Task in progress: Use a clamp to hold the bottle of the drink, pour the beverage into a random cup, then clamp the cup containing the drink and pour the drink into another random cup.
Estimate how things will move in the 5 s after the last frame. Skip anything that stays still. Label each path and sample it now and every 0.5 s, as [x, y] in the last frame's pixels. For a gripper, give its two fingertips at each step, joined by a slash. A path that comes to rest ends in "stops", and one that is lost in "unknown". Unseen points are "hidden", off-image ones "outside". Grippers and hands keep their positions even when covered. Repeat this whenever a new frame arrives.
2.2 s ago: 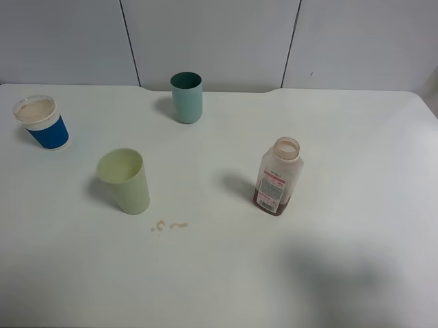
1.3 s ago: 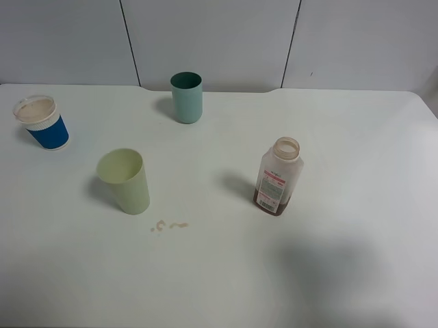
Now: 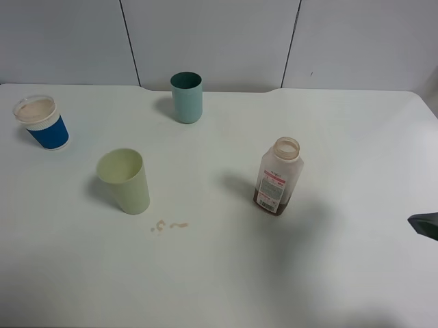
black robot gripper: [408, 219]/[437, 171] [404, 192]/[437, 143] [383, 213]/[435, 156] [345, 199]/[396, 152] [326, 203]/[371, 161] [318, 213]/[355, 166] [297, 226]/[331, 177] [279, 226]/[313, 178] [261, 221]/[297, 176] [249, 216]/[287, 173] [250, 207]/[285, 170]

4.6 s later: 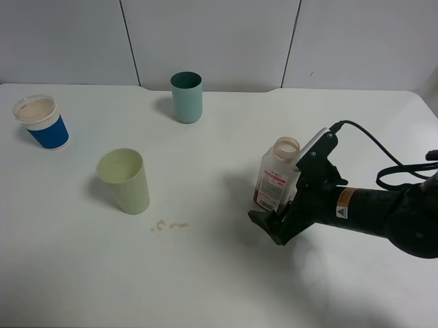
clear plastic drink bottle: [279, 177] [279, 177] [286, 171] [289, 166] [295, 158] [304, 146] [309, 133] [290, 113] [260, 92] [252, 98] [245, 76]
black robot gripper: [248, 214]/[286, 172] [251, 205]/[285, 169] [270, 186]/[292, 168] [274, 180]/[295, 164] [279, 172]/[299, 157] [286, 160]/[307, 148] [289, 147]/[310, 137] [272, 126]/[292, 118] [250, 97]/[267, 92] [242, 101]/[261, 93] [233, 87]/[252, 78]

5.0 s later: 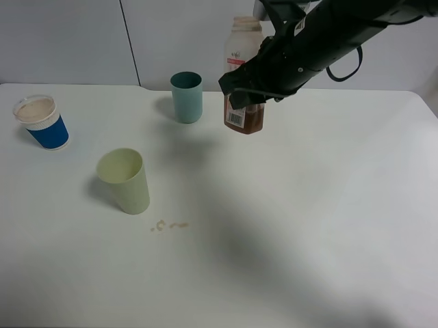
clear plastic drink bottle: [244, 77] [251, 69] [241, 77] [227, 84] [204, 91] [190, 108] [189, 116] [183, 116] [177, 116] [170, 116] [171, 122]
black robot gripper: [232, 87]/[251, 79] [239, 82]/[258, 73] [233, 90]/[250, 78] [223, 98]/[237, 84] [205, 107]/[216, 91] [193, 124]/[203, 105] [193, 132]/[201, 112] [190, 133]/[196, 112] [185, 134]/[190, 112] [180, 135]/[185, 112] [181, 140]/[185, 116]

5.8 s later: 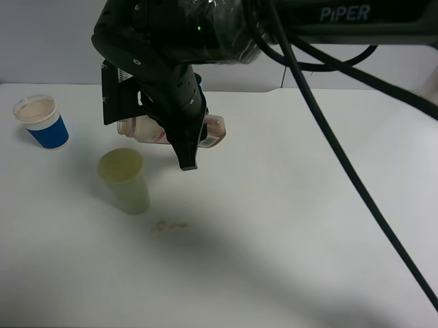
clear plastic drink bottle: [172, 130] [163, 132] [158, 135] [157, 137] [158, 133] [161, 125] [164, 117] [167, 115] [170, 123] [173, 127] [173, 123]
black robot gripper: [183, 146]/[185, 122] [173, 149]/[174, 123] [168, 152]/[169, 125] [167, 154]/[167, 126] [168, 149]/[168, 122] [172, 141]/[171, 114] [175, 133]/[172, 106] [179, 129]/[174, 103] [183, 136]/[176, 110] [186, 139]/[177, 113] [187, 135]/[178, 109]

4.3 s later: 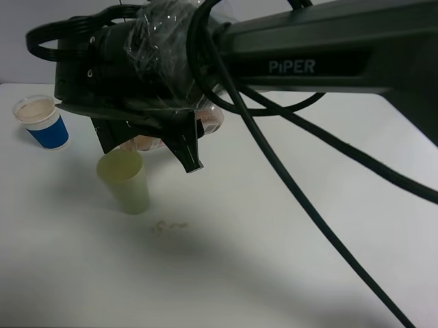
clear plastic drink bottle: [172, 128] [173, 125] [173, 124] [164, 121] [157, 126] [157, 124] [157, 122] [156, 118] [154, 111] [153, 108] [153, 107]
black robot gripper: [185, 140]/[177, 114] [186, 136]/[178, 110] [187, 136]/[177, 110] [177, 133]/[167, 107] [172, 137]/[162, 111] [173, 135]/[161, 109] [173, 132]/[161, 107] [173, 128]/[159, 103] [172, 120]/[156, 96] [171, 116]/[155, 93] [171, 115]/[155, 92]

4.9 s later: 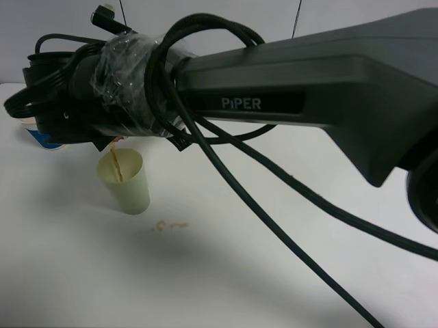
clear plastic drink bottle: [153, 107] [153, 107] [148, 107] [145, 108] [144, 109] [145, 104] [146, 100] [146, 97] [142, 93] [137, 89] [137, 94]
black robot gripper: [171, 115]/[155, 92] [171, 115]/[154, 92] [167, 113]/[149, 92] [164, 115]/[145, 93] [164, 115]/[144, 94] [165, 109]/[144, 89] [166, 104]/[143, 85] [165, 100]/[141, 82] [163, 93]/[136, 79] [157, 87]/[128, 76] [156, 92]/[127, 81]

